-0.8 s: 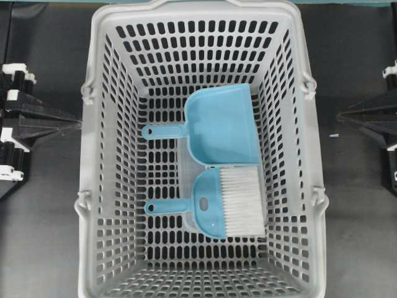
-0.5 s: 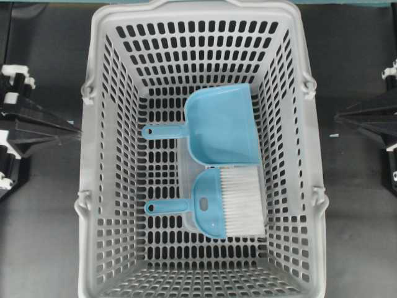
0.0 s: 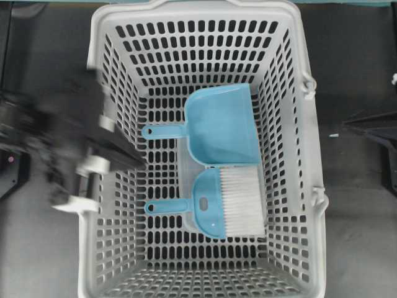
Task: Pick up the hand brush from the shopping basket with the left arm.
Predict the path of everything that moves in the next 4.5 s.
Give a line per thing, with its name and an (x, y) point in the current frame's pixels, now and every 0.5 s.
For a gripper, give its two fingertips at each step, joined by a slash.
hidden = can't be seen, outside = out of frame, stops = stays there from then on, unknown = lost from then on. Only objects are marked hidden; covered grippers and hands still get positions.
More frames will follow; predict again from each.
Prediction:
blue hand brush with white bristles: (215, 204) (215, 204) (215, 204) (217, 204) (217, 204) (217, 206) (215, 197) (215, 189) stops
left gripper: (146, 162)/(145, 167) (156, 173)/(155, 191) (166, 185)/(165, 215) (172, 191)/(172, 218) (173, 198)/(173, 213) (170, 199)/(170, 212) (161, 188)/(160, 202) (155, 179)/(153, 194) stops

